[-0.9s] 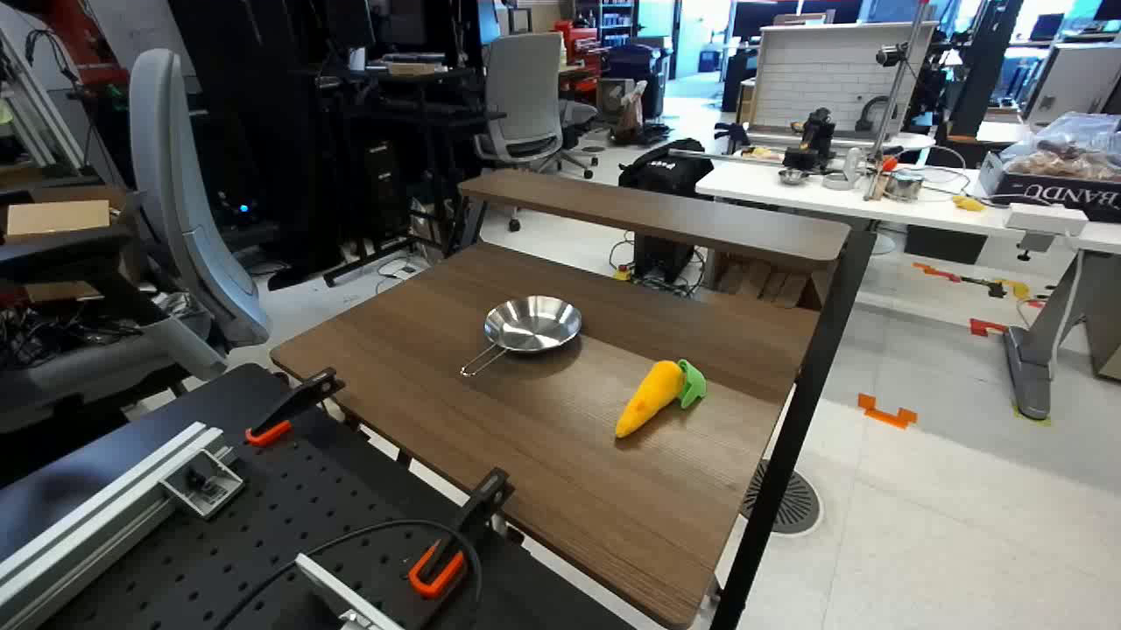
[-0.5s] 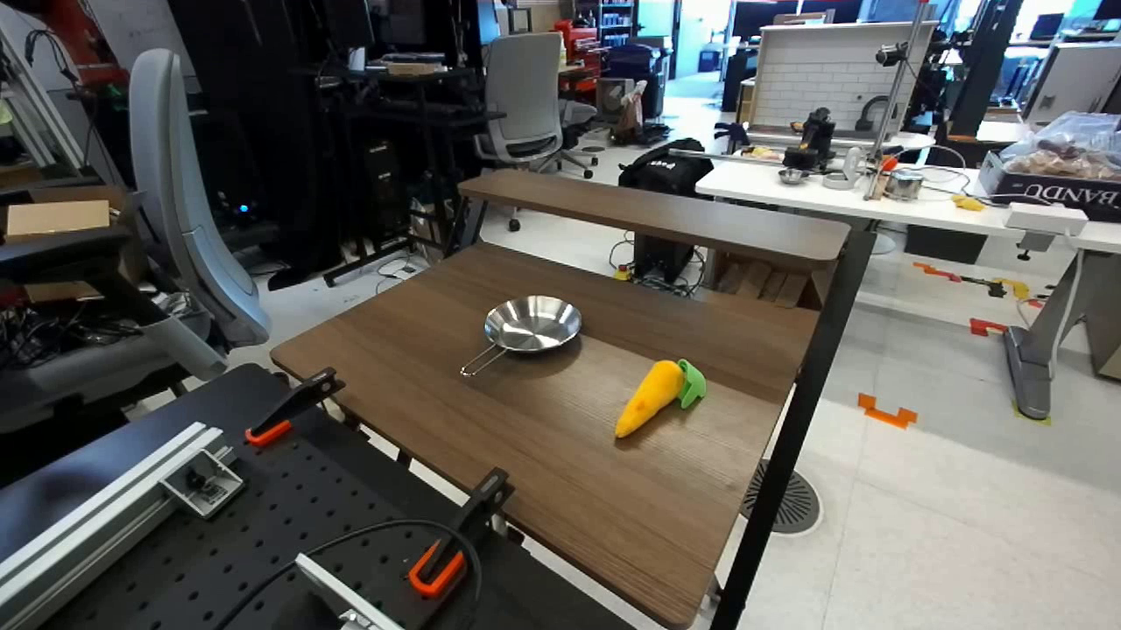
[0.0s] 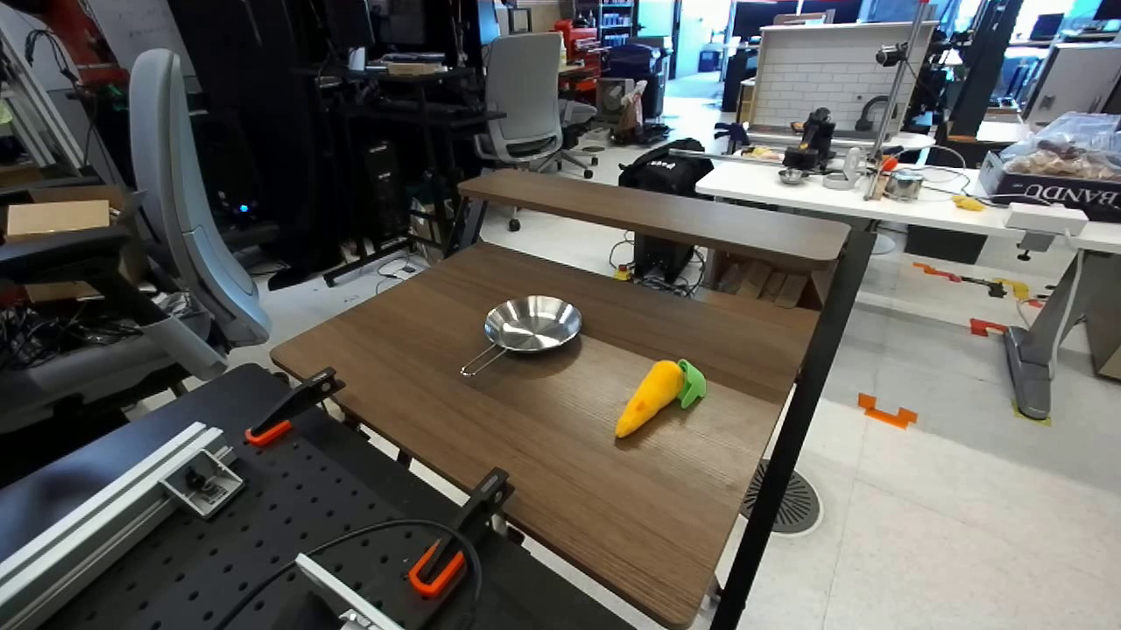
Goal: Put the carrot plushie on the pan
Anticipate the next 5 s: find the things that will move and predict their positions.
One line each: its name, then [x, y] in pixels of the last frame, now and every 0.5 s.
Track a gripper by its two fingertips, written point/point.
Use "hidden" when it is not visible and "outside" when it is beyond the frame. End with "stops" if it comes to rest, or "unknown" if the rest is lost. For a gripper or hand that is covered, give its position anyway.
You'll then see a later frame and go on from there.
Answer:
gripper: [357, 41]/[285, 43] [357, 41]/[285, 43] [358, 65]/[287, 63] [393, 168]/[323, 153] [509, 279]/[429, 250] [599, 331]/[513, 303] [706, 364]/[611, 337] [756, 350]/[664, 334] [723, 363]/[644, 348] [674, 371]/[606, 352] [675, 394]/[607, 372]

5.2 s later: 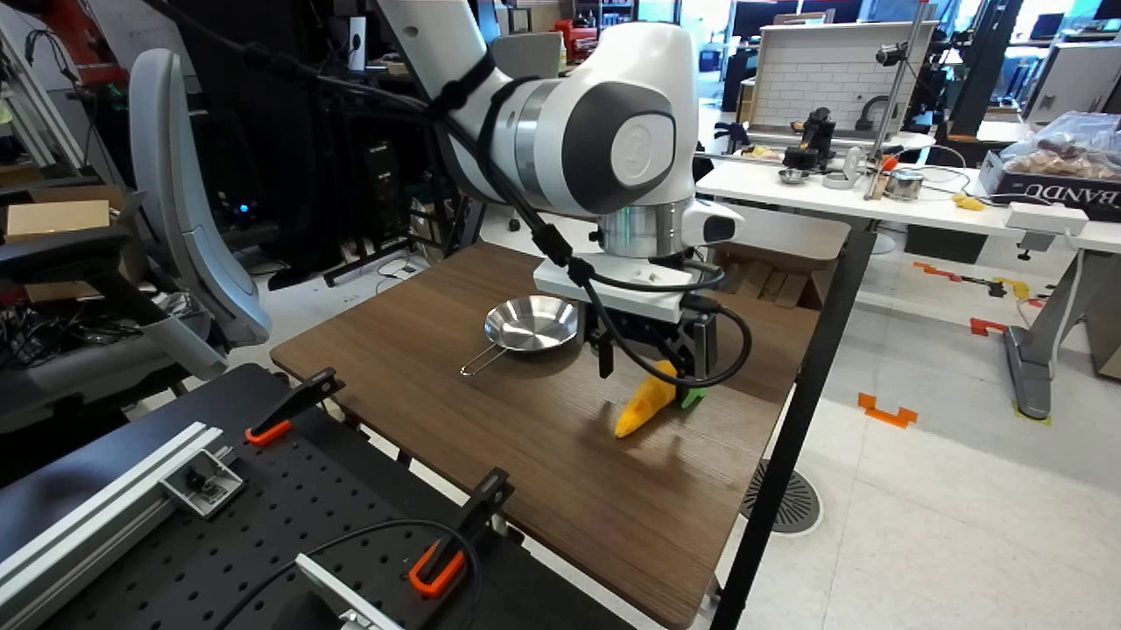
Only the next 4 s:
orange carrot plushie with green leaves: [659, 394] [657, 395] [657, 389] [653, 365] [628, 318] [576, 295] [542, 298] [524, 319] [524, 319]
gripper: [677, 400]/[608, 378] [670, 412]/[613, 393] [650, 413]/[632, 407] [648, 387]/[641, 385] [623, 335]/[616, 334] [567, 308]/[561, 308] [537, 302]/[530, 302] [535, 307]/[502, 305] [547, 288]/[486, 285]

